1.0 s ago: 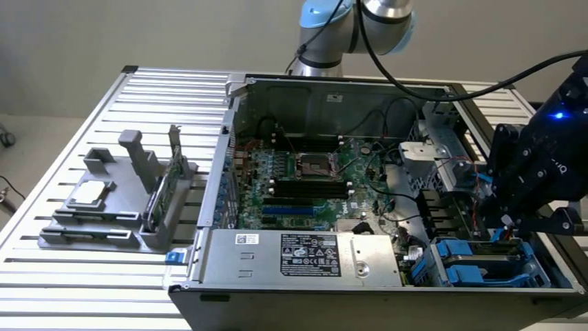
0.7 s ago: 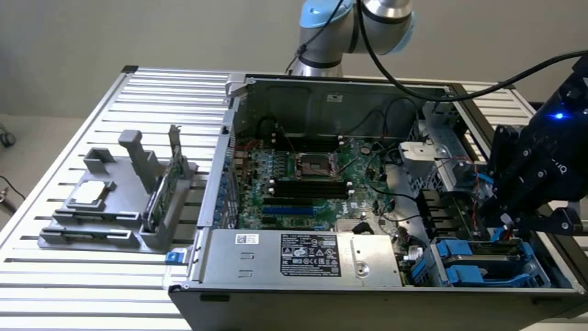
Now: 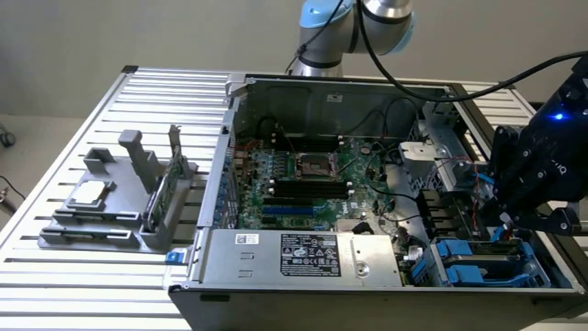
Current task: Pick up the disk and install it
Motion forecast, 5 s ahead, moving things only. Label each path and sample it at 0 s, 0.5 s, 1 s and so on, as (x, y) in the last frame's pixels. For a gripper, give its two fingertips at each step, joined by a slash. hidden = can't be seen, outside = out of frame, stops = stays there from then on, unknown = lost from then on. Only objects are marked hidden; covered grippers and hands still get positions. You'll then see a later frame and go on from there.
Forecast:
gripper: (495, 225)/(492, 219) (495, 228)/(492, 222) (498, 235)/(495, 230) (498, 241)/(495, 235) (497, 243)/(494, 238) stops

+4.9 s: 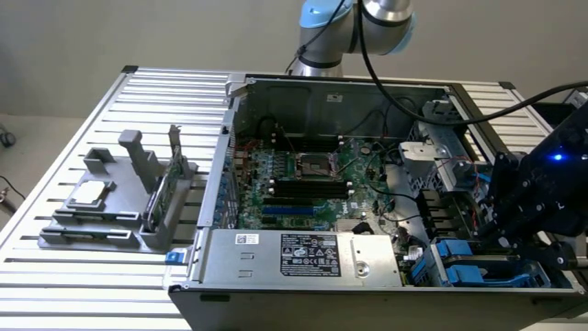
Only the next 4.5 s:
gripper: (494, 246)/(492, 240) (494, 246)/(491, 240) (494, 246)/(492, 240) (493, 248)/(491, 242) (493, 249)/(490, 243) (494, 249)/(491, 242) (499, 247)/(493, 234) (491, 244)/(485, 231) (484, 242)/(479, 229) (477, 235)/(477, 234)

